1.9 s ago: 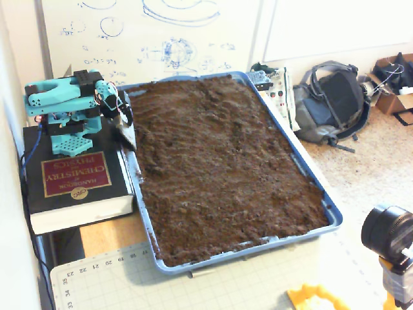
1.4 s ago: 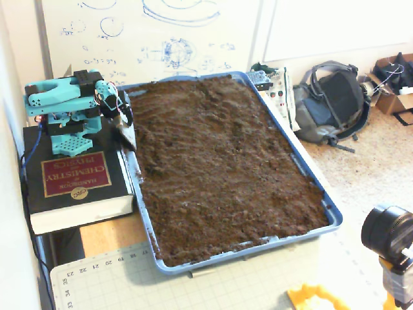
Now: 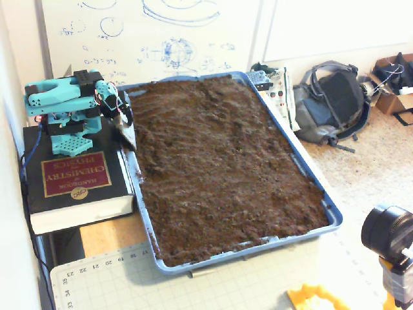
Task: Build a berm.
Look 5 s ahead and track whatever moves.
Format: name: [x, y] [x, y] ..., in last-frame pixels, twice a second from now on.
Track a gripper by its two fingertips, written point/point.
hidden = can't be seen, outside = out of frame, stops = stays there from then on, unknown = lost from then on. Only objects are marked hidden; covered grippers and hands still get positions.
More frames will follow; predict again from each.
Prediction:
gripper with scoop blade: [134, 150]/[136, 148] [133, 150]/[135, 148] [144, 139]/[146, 137] [142, 135]/[144, 134] [142, 130]/[145, 128] [143, 125]/[146, 123] [144, 124]/[147, 122] [152, 122]/[155, 120] [159, 120]/[163, 118] [167, 107]/[170, 106] [160, 127]/[162, 126]

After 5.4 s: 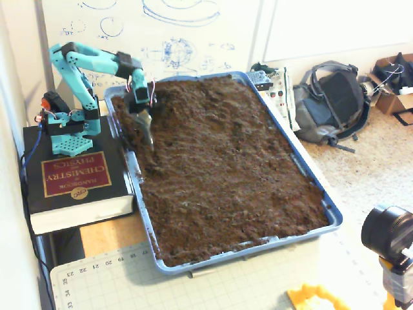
gripper with scoop blade: [151, 150]/[154, 148] [144, 156]/[146, 154] [154, 158]/[156, 156] [159, 159]/[161, 157] [182, 143]/[184, 141] [192, 127]/[194, 126] [159, 122]/[161, 121] [161, 154]/[164, 153] [153, 175]/[156, 173] [151, 180]/[155, 178] [157, 182]/[160, 180]

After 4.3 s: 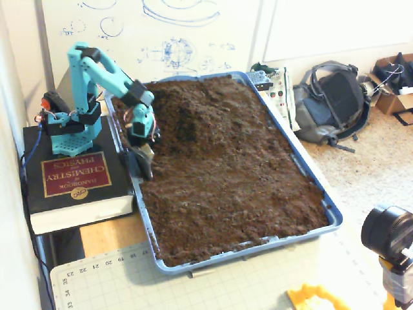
gripper with scoop blade: [149, 180]/[152, 178] [155, 181]/[158, 179] [160, 182]/[163, 181] [177, 176]/[180, 174] [197, 161]/[200, 159] [204, 138]/[207, 136] [192, 122]/[194, 120] [167, 139]/[169, 137] [161, 145]/[164, 143] [163, 148]/[166, 146] [179, 143]/[182, 141]

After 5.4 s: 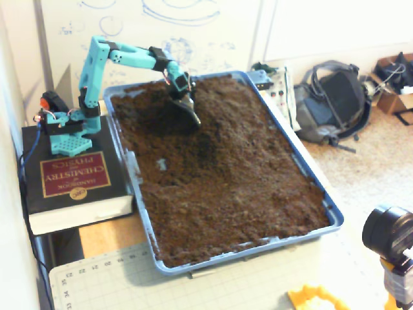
gripper with scoop blade: [198, 125]/[201, 123] [166, 120]/[169, 118] [148, 123]/[150, 121] [128, 127]/[131, 125] [133, 128]/[135, 126] [146, 123]/[149, 121] [159, 118]/[162, 116] [172, 116]/[174, 114] [190, 89]/[192, 87] [225, 81]/[226, 79] [243, 110]/[245, 108]

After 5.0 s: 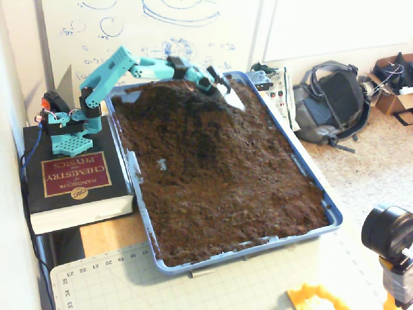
gripper with scoop blade: [243, 110]/[245, 108] [229, 115]/[231, 113] [214, 119]/[217, 117] [209, 113]/[211, 111] [205, 105]/[207, 103] [202, 103]/[204, 101] [200, 104]/[202, 103] [200, 106]/[202, 105] [199, 107]/[201, 105] [210, 104]/[212, 103] [230, 110]/[232, 109]

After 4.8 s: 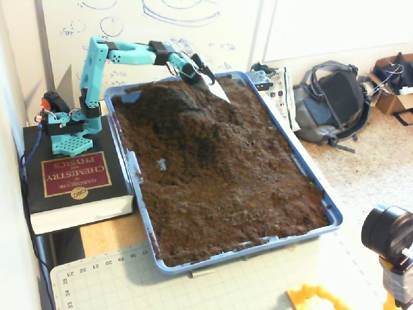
gripper with scoop blade: [228, 103]/[230, 102] [233, 121]/[235, 120] [238, 139]/[240, 138] [224, 138]/[226, 136] [218, 135]/[220, 134] [224, 131]/[226, 129] [227, 129]/[229, 127] [220, 130]/[222, 128] [217, 128]/[219, 127] [231, 126]/[233, 125] [260, 144]/[263, 142]

